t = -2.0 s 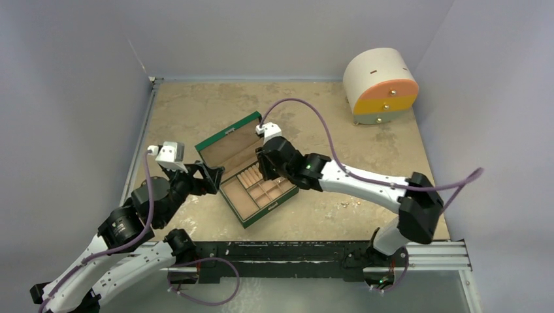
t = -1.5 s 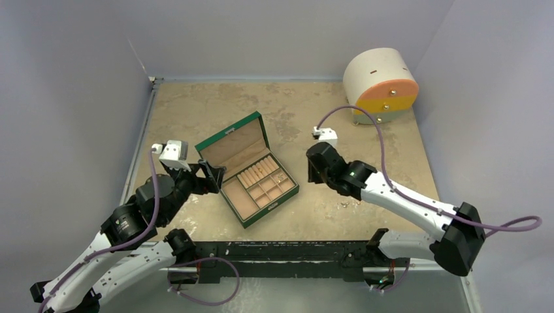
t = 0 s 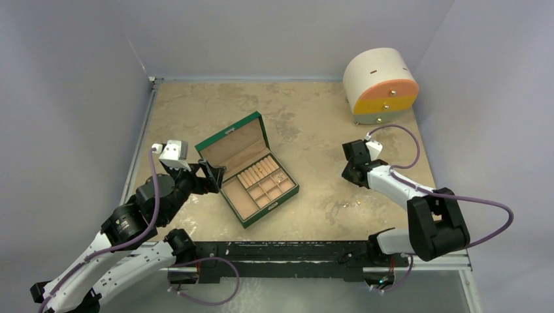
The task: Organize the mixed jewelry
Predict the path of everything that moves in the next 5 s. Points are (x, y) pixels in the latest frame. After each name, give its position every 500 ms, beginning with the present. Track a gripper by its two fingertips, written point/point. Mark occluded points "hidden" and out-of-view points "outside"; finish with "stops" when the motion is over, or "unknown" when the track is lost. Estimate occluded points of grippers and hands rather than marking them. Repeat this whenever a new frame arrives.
robot's right gripper: (349, 175)/(352, 176) (350, 178)/(350, 178) (349, 177)/(349, 177) (325, 165)/(325, 165) (292, 167)/(292, 167) (270, 176)/(270, 176) (269, 175)/(269, 175) (267, 174)/(269, 173) (295, 170)/(298, 170) (341, 189)/(346, 191) (356, 194)/(363, 199)

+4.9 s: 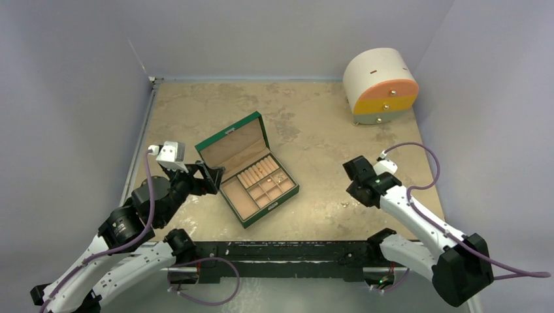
small gold earring: (357, 203) (357, 203) (357, 203) (357, 203) (357, 203) hidden hidden hidden hidden hidden (268, 183)
robot's right gripper: (355, 191)/(362, 196) (359, 197)/(365, 202) (360, 199)/(364, 203) (362, 202)/(362, 203) (360, 199)/(360, 199) (334, 178)/(334, 178) (289, 169)/(289, 169) (265, 177)/(265, 177) (268, 181)/(268, 181) (267, 181)/(270, 179) (298, 177)/(304, 176)

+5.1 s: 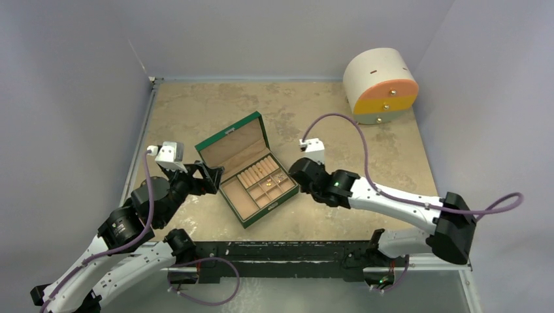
robot's right gripper: (305, 178)/(311, 177) (338, 194)/(345, 196) (346, 199)/(351, 202) (346, 201)/(350, 204) (347, 202)/(349, 203) (348, 203)/(349, 203) (350, 201)/(350, 201) (347, 182)/(347, 182) (313, 160)/(313, 160) (270, 173)/(270, 173) (254, 185)/(254, 185)

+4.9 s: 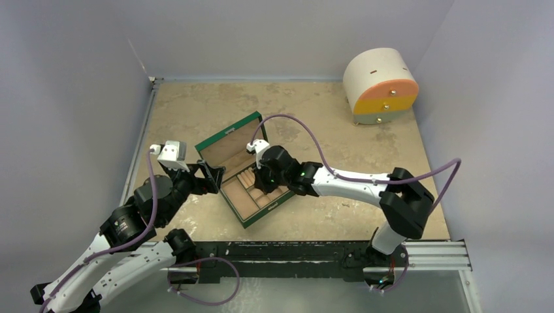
robot's right gripper: (255, 185)/(255, 185) (251, 188)/(251, 188) (252, 188)/(253, 187) (275, 180)/(278, 178) (330, 183)/(336, 184) (344, 194)/(351, 197) (344, 200)/(349, 204) (344, 199)/(349, 204) (343, 201)/(348, 205) (346, 202)/(347, 203) (345, 200)/(345, 200)

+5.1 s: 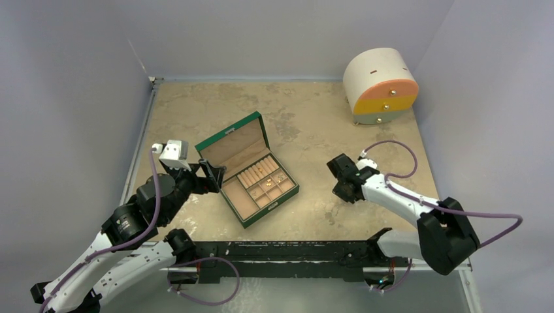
robot's left gripper: (199, 164)/(224, 166) (199, 164)/(224, 166) (199, 164)/(224, 166) (199, 164)/(224, 166) (199, 164)/(224, 166) (199, 164)/(224, 166) (199, 164)/(224, 166) (199, 163)/(224, 166) (190, 141)/(211, 140) (210, 121)/(213, 121) (201, 115)/(202, 115)
robot's right gripper: (341, 194)/(341, 194) (321, 174)/(321, 174) (282, 182)/(282, 182) (263, 193)/(263, 193) (258, 196)/(258, 196) (260, 197)/(260, 197) (260, 196)/(261, 195) (266, 176)/(268, 174) (284, 173)/(286, 171) (299, 179)/(302, 176) (303, 187)/(306, 184)

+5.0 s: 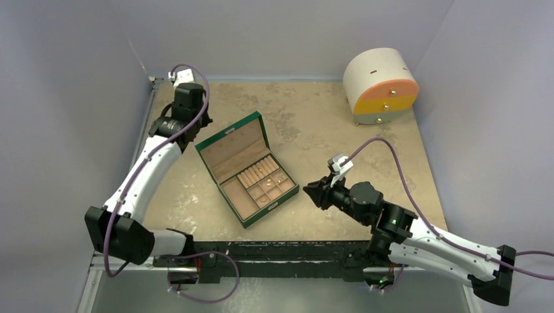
green jewelry box: (248, 169) (248, 169) (250, 173) (257, 187) stops
robot's left gripper: (201, 116)/(201, 116) (210, 124)/(211, 124) (223, 139)/(224, 139) (245, 160)/(245, 160) (242, 166)/(243, 166) (224, 162)/(233, 162) (210, 160)/(228, 160) (209, 160)/(227, 160) (211, 161)/(228, 159) (209, 185)/(227, 175) (224, 195)/(239, 183)
robot's right gripper: (303, 187)/(307, 185) (307, 194)/(311, 192) (308, 202)/(310, 201) (309, 202)/(312, 201) (299, 194)/(300, 193) (273, 189)/(273, 189) (266, 195)/(266, 195) (267, 198)/(267, 198) (266, 197)/(266, 197) (276, 193)/(281, 190) (284, 192)/(298, 184)

